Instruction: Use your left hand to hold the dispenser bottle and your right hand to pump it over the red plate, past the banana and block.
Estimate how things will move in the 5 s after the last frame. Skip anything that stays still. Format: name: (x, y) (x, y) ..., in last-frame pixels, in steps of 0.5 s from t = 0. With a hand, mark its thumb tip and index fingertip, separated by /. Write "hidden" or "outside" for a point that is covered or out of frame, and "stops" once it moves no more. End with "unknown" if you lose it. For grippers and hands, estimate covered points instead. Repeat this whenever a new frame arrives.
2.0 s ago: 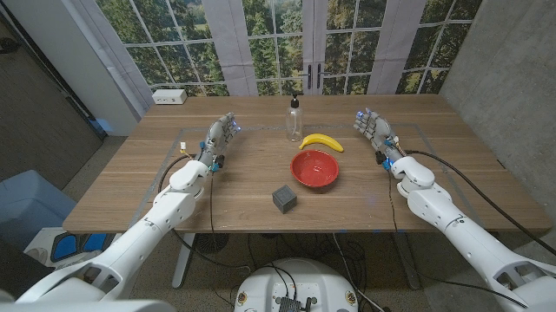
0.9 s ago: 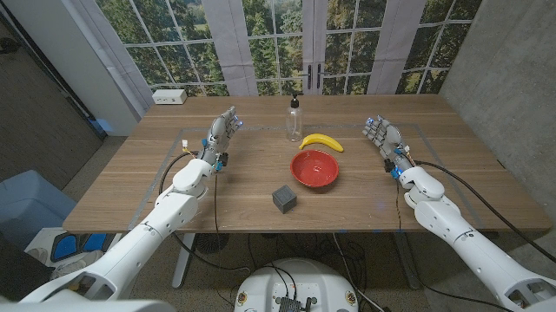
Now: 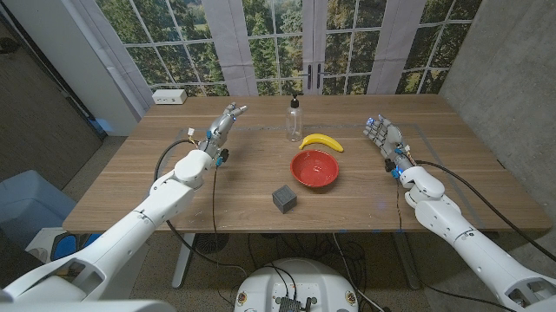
left robot hand: (246, 107)/(235, 104) (250, 107)/(235, 100) (252, 105)/(238, 97) (256, 105)/(243, 95) (263, 107)/(251, 95) (273, 107)/(262, 95) (281, 109)/(272, 97) (287, 110)/(278, 98) (292, 111)/(285, 98) (296, 113)/(291, 102) (298, 114)/(295, 105)

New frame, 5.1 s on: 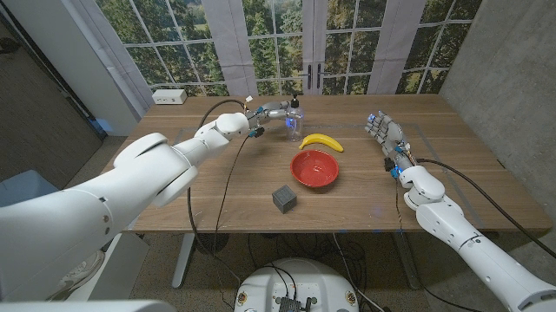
clear dispenser bottle with black pump: (295, 120) (296, 122) (293, 124) (292, 123) (290, 121) (288, 119) (285, 117) (283, 118) (282, 119) (282, 121) (281, 124)
robot's left hand: (302, 110) (304, 112) (301, 113) (300, 111) (299, 107) (297, 104) (293, 105) (290, 105) (290, 107) stops

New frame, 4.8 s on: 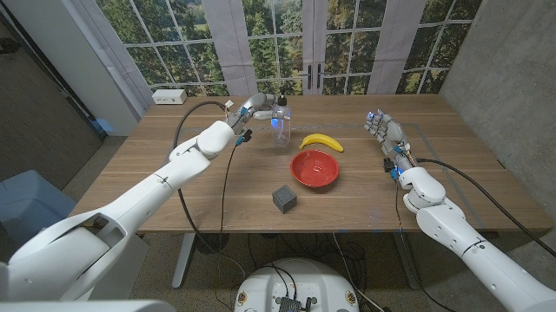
clear dispenser bottle with black pump: (281, 123) (280, 125) (278, 128) (277, 131) (277, 134) (277, 136) (277, 138) (278, 141) (280, 144) stops
left robot hand: (289, 117)/(285, 104) (288, 120)/(284, 106) (288, 123)/(283, 108) (287, 127)/(281, 111) (286, 130)/(281, 113) (287, 133)/(282, 115) (288, 136)/(283, 117) (290, 140)/(285, 120) (291, 146)/(289, 124) (293, 149)/(292, 126) (294, 150)/(293, 127)
right robot hand: (379, 110)/(369, 114) (379, 110)/(370, 114) (380, 110)/(371, 114) (381, 110)/(371, 114) (381, 110)/(371, 114) (382, 110)/(372, 114) (384, 110)/(373, 114) (385, 110)/(375, 114) (388, 111)/(376, 115) (390, 112)/(379, 116) (393, 112)/(382, 116)

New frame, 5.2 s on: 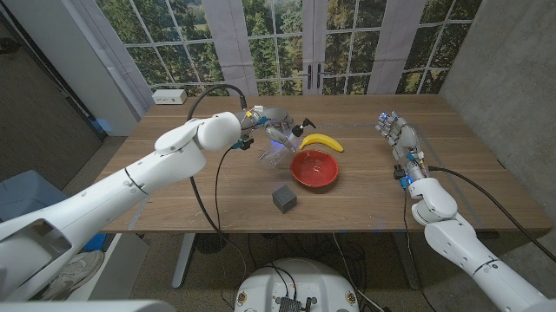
right robot hand: (394, 112)/(382, 116) (396, 114)/(385, 118) (399, 116)/(387, 120) (400, 118)/(390, 120) (402, 113)/(391, 116) (401, 109)/(389, 113) (395, 105)/(384, 109) (389, 100)/(378, 104) (382, 96)/(372, 99) (375, 96)/(365, 97) (367, 96)/(357, 95)

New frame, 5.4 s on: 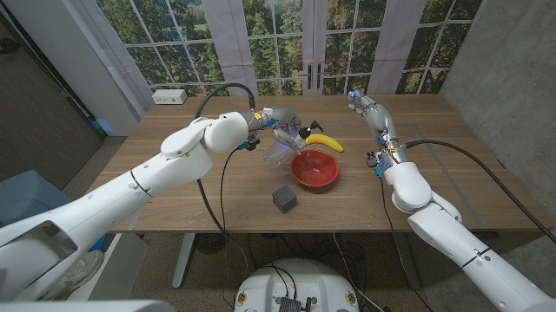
right robot hand: (361, 96)/(351, 94) (354, 99)/(344, 93) (347, 100)/(337, 94) (338, 103)/(329, 95) (329, 105)/(318, 95) (324, 105)/(312, 94) (318, 108)/(304, 95) (311, 113)/(296, 99) (308, 114)/(294, 99) (305, 115)/(291, 101) (320, 106)/(309, 91)

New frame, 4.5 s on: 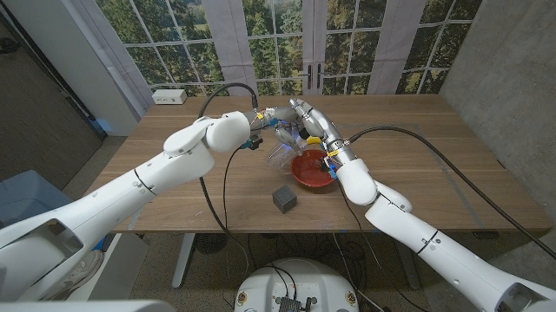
right robot hand: (305, 115)/(291, 101) (320, 106)/(309, 91) (335, 97)/(327, 82) (327, 102)/(315, 87) (316, 109)/(303, 94) (309, 114)/(295, 98) (305, 115)/(291, 99) (305, 114)/(291, 98) (319, 106)/(306, 90) (326, 99)/(315, 89) (332, 94)/(322, 89)

